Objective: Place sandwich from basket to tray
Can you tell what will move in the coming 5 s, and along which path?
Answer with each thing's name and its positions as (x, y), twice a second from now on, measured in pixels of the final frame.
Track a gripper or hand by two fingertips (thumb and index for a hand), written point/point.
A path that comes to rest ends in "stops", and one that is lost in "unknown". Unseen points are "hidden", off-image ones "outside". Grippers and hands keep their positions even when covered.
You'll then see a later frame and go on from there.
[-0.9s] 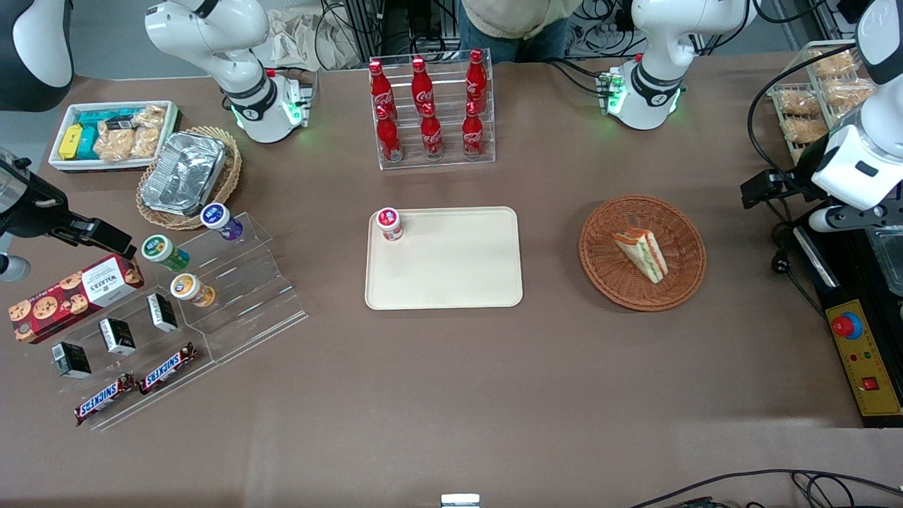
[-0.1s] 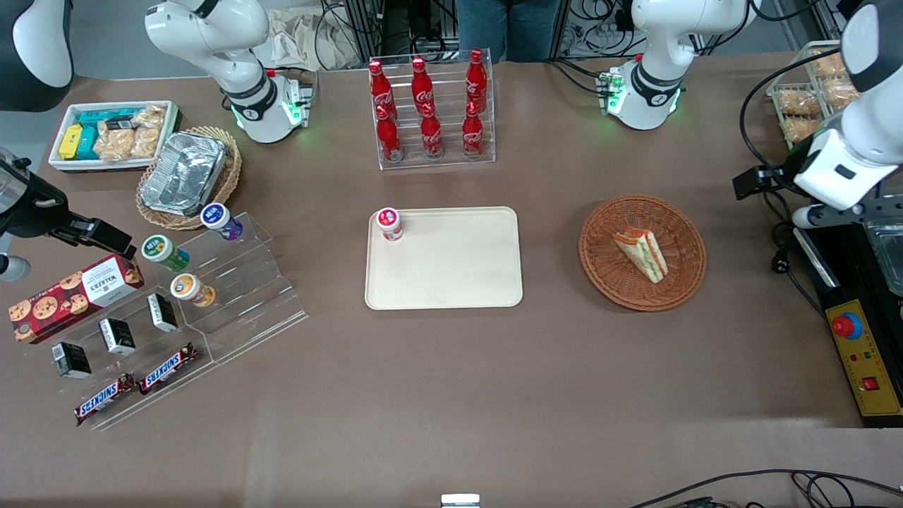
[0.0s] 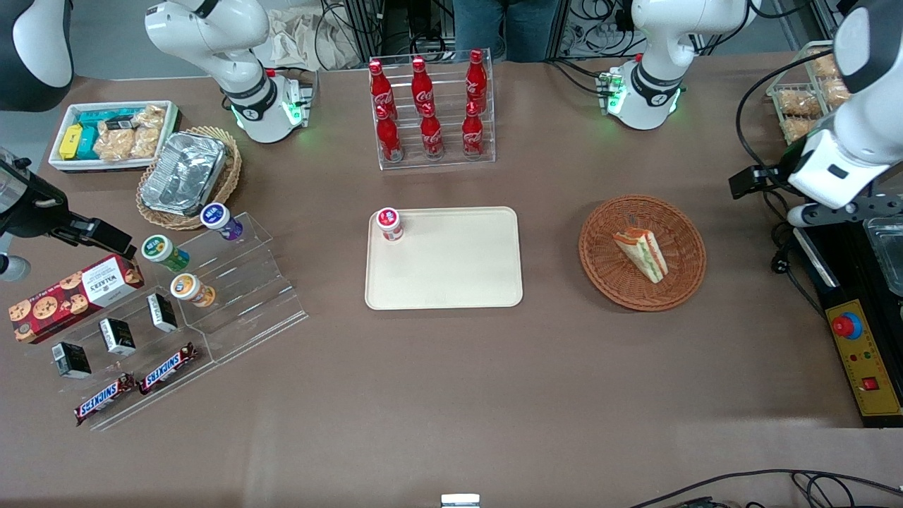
wrapped triangular sandwich: (642, 254) (642, 254) (642, 254) (642, 254) (642, 254) (642, 254) (645, 251) (668, 245) (653, 234) (594, 235) (536, 240)
human hand on the left: outside outside outside outside (453, 38)/(449, 45) outside (474, 30)/(470, 37) (385, 36)/(381, 45) (364, 31)/(360, 39) outside outside
gripper: (736, 195)/(788, 187) (683, 219)/(724, 206) (648, 237)/(681, 218) (638, 248)/(667, 226) (631, 257)/(658, 236) (628, 254)/(649, 238) (637, 248)/(646, 241) (665, 240)/(673, 235) (649, 227)/(657, 222) (593, 219)/(602, 215) (520, 222)/(529, 220)

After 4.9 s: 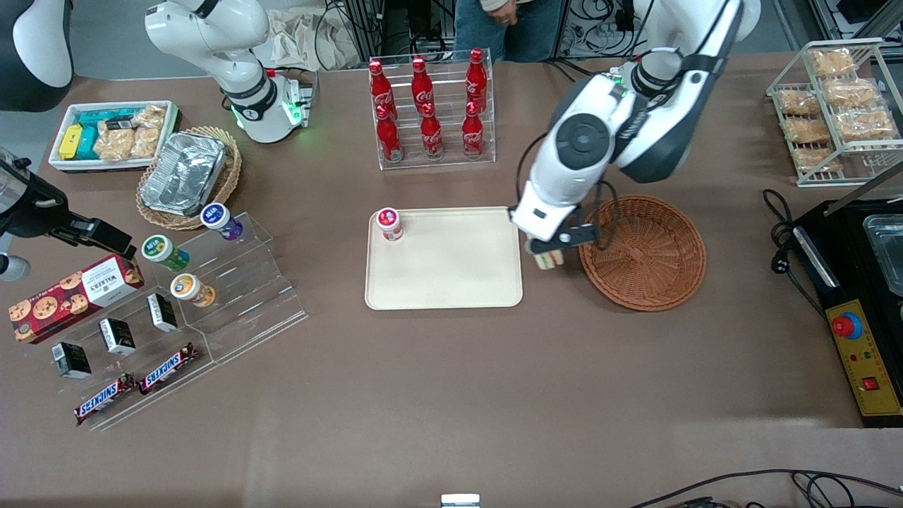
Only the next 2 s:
wrapped triangular sandwich: (542, 237) (512, 253) (492, 264) stops
gripper: (531, 223)/(539, 221) (478, 236)/(486, 236) (484, 251)/(493, 250) (509, 258)/(546, 254) (609, 240)/(655, 232)

